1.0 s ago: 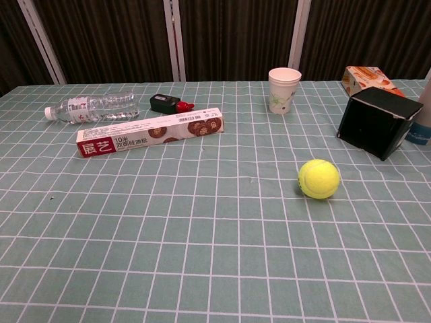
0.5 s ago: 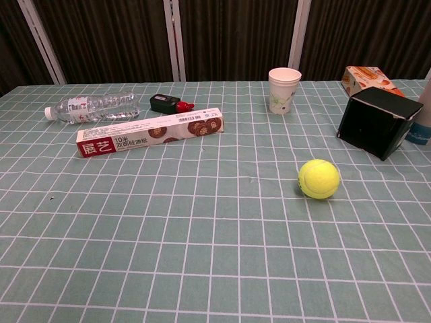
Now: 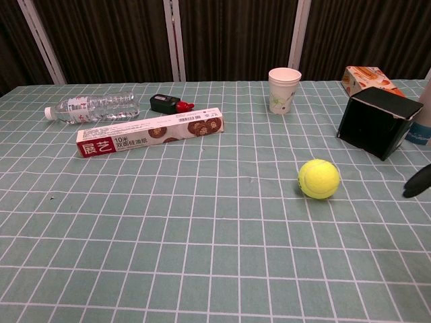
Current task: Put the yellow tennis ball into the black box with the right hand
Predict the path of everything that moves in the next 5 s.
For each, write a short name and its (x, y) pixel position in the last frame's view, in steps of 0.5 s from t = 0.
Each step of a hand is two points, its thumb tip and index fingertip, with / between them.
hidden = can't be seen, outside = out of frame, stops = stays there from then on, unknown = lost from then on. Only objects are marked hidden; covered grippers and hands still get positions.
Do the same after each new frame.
yellow tennis ball: (319, 179) (319, 179) (319, 179) (321, 177) (332, 166) (346, 158) (360, 151) (370, 143) (370, 139) (370, 133) (370, 131)
black five-fingered robot hand: (430, 232)/(430, 269) (399, 232)/(413, 273) (365, 208)/(356, 245) (347, 191)/(332, 227) (349, 180)/(321, 205) (359, 172)/(327, 192) (372, 164)/(345, 184) (381, 154)/(354, 171) (383, 148)/(358, 152) (381, 141)/(366, 137) (382, 137)/(367, 130)

